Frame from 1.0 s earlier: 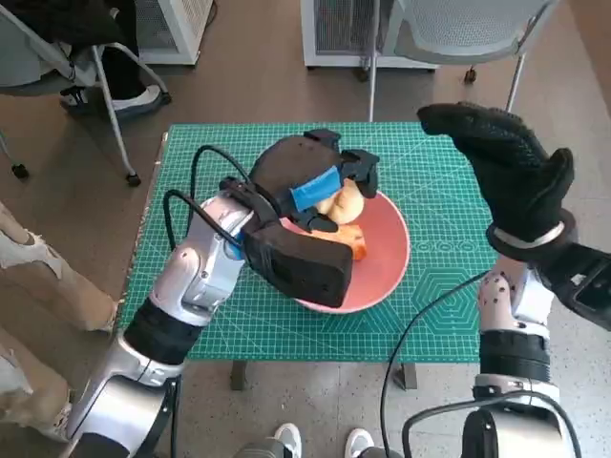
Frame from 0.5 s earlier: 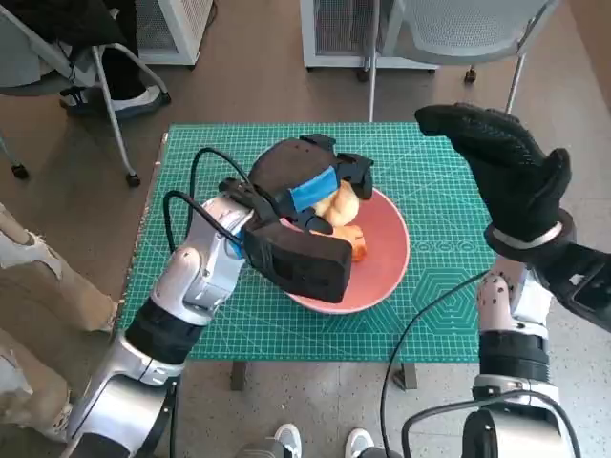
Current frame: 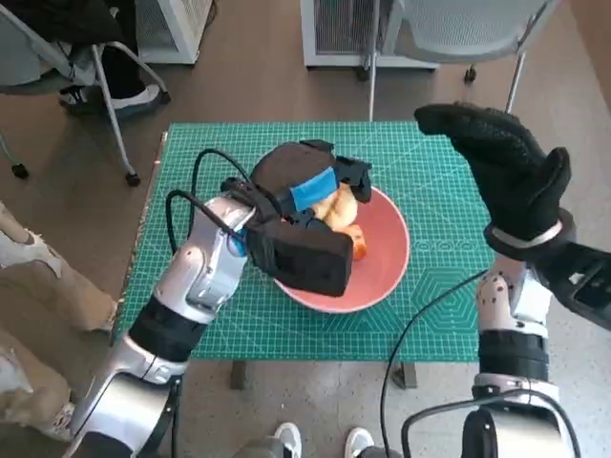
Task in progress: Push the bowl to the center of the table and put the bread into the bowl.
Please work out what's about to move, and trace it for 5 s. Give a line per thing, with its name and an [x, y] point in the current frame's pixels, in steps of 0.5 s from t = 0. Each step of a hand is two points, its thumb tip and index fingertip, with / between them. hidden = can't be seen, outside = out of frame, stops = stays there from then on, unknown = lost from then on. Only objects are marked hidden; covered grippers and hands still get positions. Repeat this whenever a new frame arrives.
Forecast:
pale round bread bun: [333, 206] [333, 204] [336, 216] [337, 223] stops
orange oblong bread: [328, 246] [328, 246] [329, 250] [330, 258] [331, 267] stops
left robot hand: [327, 231]/[365, 198] [327, 228]/[368, 184] [336, 225]/[375, 165] [342, 221]/[379, 150] [345, 217]/[381, 137] [312, 188]/[321, 85] [279, 167]/[266, 44] [248, 171]/[231, 50] [234, 177]/[216, 59] [233, 185]/[214, 69] [232, 192]/[215, 76]
right robot hand: [560, 150]/[417, 114] [561, 151]/[418, 115] [561, 151]/[418, 115] [561, 150]/[418, 115] [560, 150]/[417, 115] [565, 146]/[421, 110] [566, 142]/[423, 104] [553, 137]/[416, 97] [547, 135]/[414, 93] [548, 135]/[414, 92] [540, 138]/[411, 95]

